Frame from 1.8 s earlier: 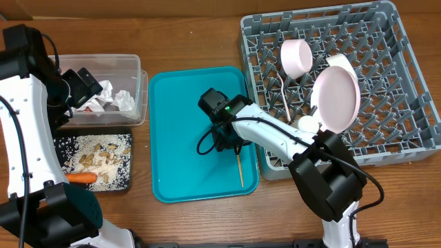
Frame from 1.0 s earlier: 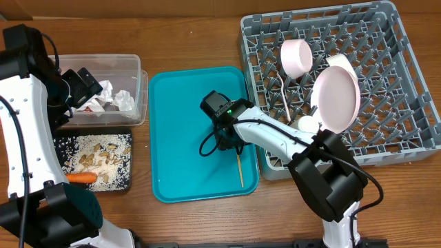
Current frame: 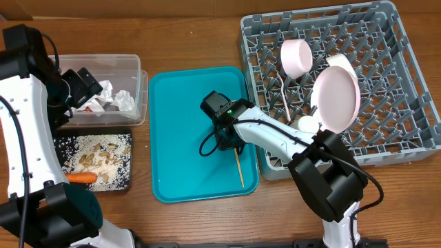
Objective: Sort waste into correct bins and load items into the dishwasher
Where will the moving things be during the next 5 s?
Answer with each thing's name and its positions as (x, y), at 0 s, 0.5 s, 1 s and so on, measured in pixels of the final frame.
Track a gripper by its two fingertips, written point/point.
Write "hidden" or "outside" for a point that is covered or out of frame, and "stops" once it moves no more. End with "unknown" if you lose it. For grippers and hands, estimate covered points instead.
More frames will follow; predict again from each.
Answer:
wooden chopstick: (236, 152) (223, 132) (262, 95) (285, 74) (282, 79) (272, 92) stops
robot's right gripper: (234, 141)/(234, 141) (221, 121)/(221, 121) (261, 78)/(261, 78) (287, 59)/(287, 59) (280, 68)/(282, 67) (276, 72)/(290, 69) (274, 48)/(311, 44) (274, 48)/(311, 44) (274, 49)/(311, 44) (293, 37)/(337, 32) (364, 99)/(422, 91)

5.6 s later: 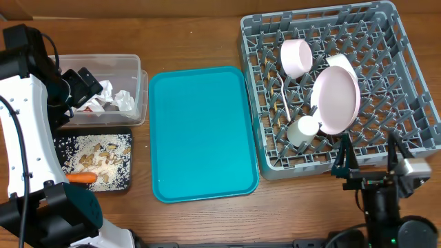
robot's left gripper: (71, 120)/(100, 94) (71, 120)/(100, 94) (71, 120)/(100, 94) (71, 120)/(100, 94) (71, 120)/(100, 94) (71, 120)/(100, 94) (71, 120)/(100, 94) (70, 120)/(100, 94) (77, 112)/(114, 88) (92, 142)/(137, 129) (105, 148)/(145, 139)
robot's right gripper: (344, 135)/(388, 133) (326, 134)/(365, 130) (318, 137)/(354, 134) (313, 141)/(349, 138) (313, 142)/(350, 138) (318, 140)/(355, 138) stops

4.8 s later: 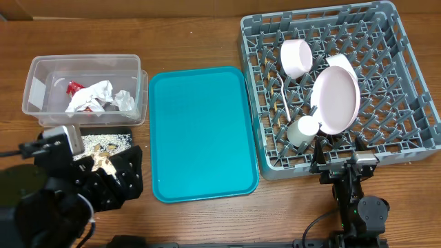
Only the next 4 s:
robot's left gripper: (95, 158)/(139, 147) (117, 134)/(153, 128) (130, 132)/(162, 132) (131, 145)/(161, 143) (121, 145)/(159, 148) (115, 145)/(153, 147) stops

